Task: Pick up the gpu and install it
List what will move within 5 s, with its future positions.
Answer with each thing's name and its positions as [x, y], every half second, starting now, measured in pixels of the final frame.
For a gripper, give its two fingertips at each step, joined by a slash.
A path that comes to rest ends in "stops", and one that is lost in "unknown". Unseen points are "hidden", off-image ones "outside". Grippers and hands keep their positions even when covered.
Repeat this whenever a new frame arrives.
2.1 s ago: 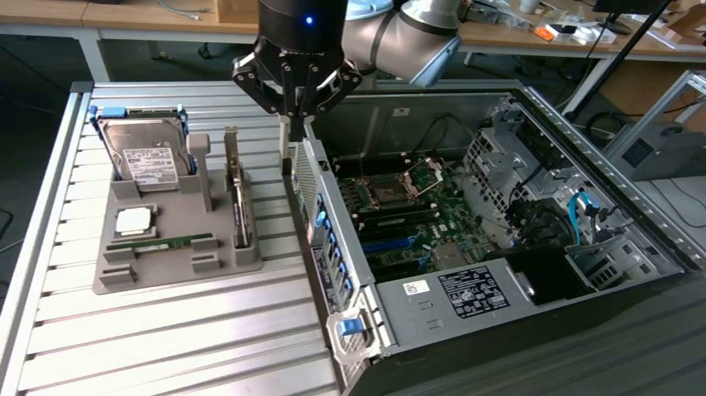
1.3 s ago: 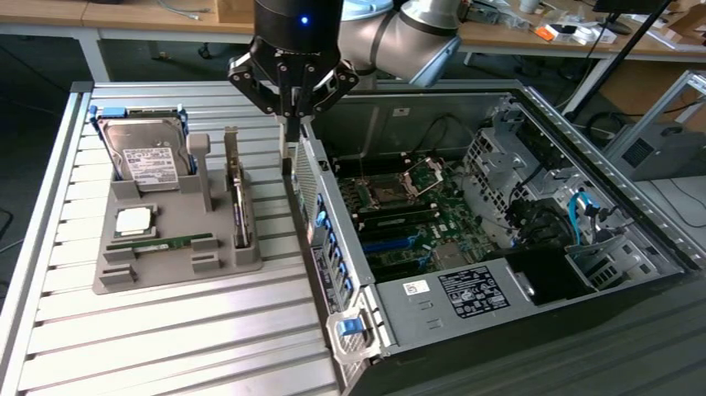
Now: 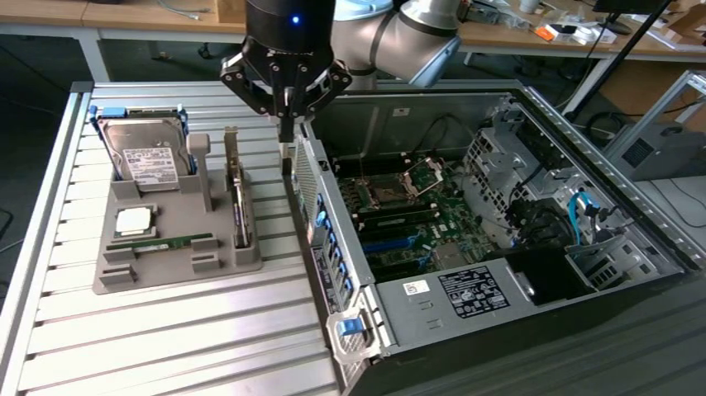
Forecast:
gripper: [285, 135]/[285, 135] [283, 135]/[282, 135] [281, 135]/[280, 135] [278, 135]/[277, 135] [276, 136]/[275, 136] [273, 136]/[273, 136] [271, 136]/[271, 136] [269, 136]/[268, 136] [267, 136]/[266, 136] stops

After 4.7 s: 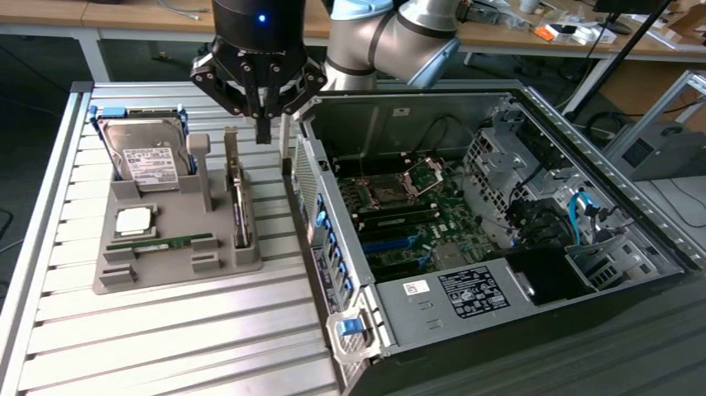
gripper: [263, 136]/[262, 136] [258, 137]/[258, 137] [245, 137]/[244, 137] [246, 137]/[242, 137] [258, 137]/[230, 137] [259, 137]/[229, 137] [259, 138]/[229, 139] stops

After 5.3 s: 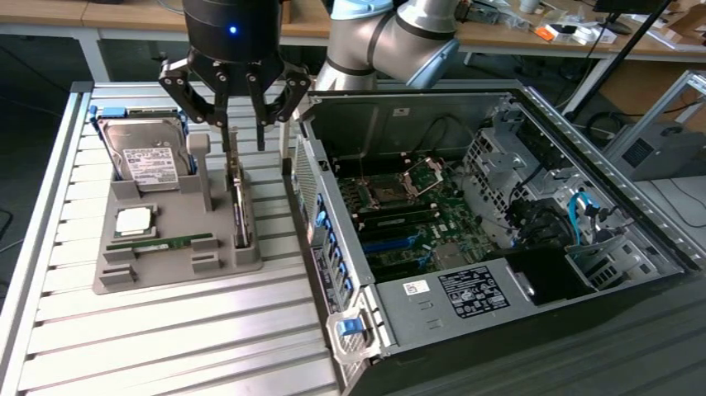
gripper: [258, 143]/[229, 144] [258, 146]/[229, 146] [258, 153]/[229, 154] [258, 154]/[229, 155] [258, 155]/[229, 156] [258, 157]/[230, 158] stops

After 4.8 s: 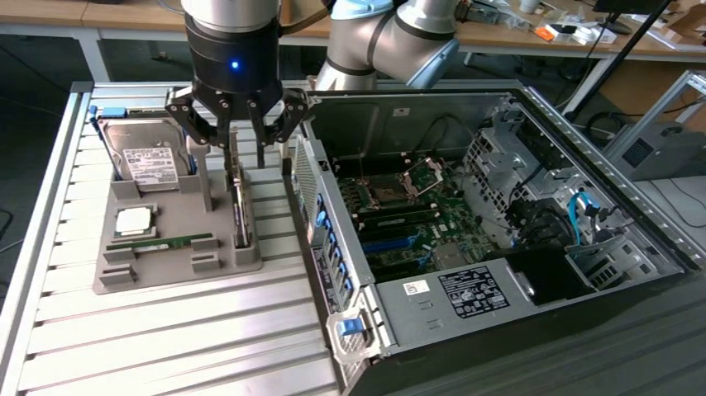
gripper: [258, 161]/[230, 162] [258, 162]/[230, 163] [258, 164]/[230, 165] [258, 165]/[230, 166] [258, 172]/[231, 173] stops

